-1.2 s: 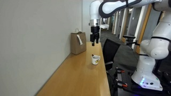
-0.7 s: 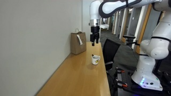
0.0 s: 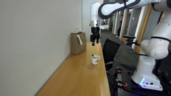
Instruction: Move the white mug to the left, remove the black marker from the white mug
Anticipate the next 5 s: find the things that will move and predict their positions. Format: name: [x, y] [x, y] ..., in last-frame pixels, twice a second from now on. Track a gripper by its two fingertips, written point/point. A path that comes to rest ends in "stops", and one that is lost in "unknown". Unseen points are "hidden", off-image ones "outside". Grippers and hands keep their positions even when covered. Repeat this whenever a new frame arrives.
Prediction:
white mug: [95, 60] [95, 60] [95, 60] [95, 60] [95, 60] [94, 60] [92, 59] [88, 60] [83, 62] [79, 67] [78, 70]
black marker: [95, 59] [95, 59] [95, 59] [95, 59] [94, 59] [93, 58] [92, 58] [87, 59] [82, 61] [78, 66] [77, 69]
gripper: [97, 43]/[93, 46] [99, 46]/[94, 48] [103, 52]/[96, 52] [103, 55]/[96, 55] [101, 57]/[95, 57] [98, 58]/[96, 58] [96, 58]/[95, 58] [92, 58]/[91, 58] [86, 60]/[85, 60] [81, 64]/[80, 64] [80, 67]/[80, 67]

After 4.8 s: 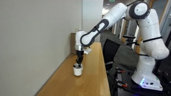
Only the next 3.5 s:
gripper: [80, 66]/[80, 67] [80, 67]/[80, 68] [81, 62]/[80, 65] [83, 60]/[85, 64] [82, 62]/[84, 64] [78, 63]/[80, 66] [75, 67]/[77, 69] [76, 68]/[77, 70]

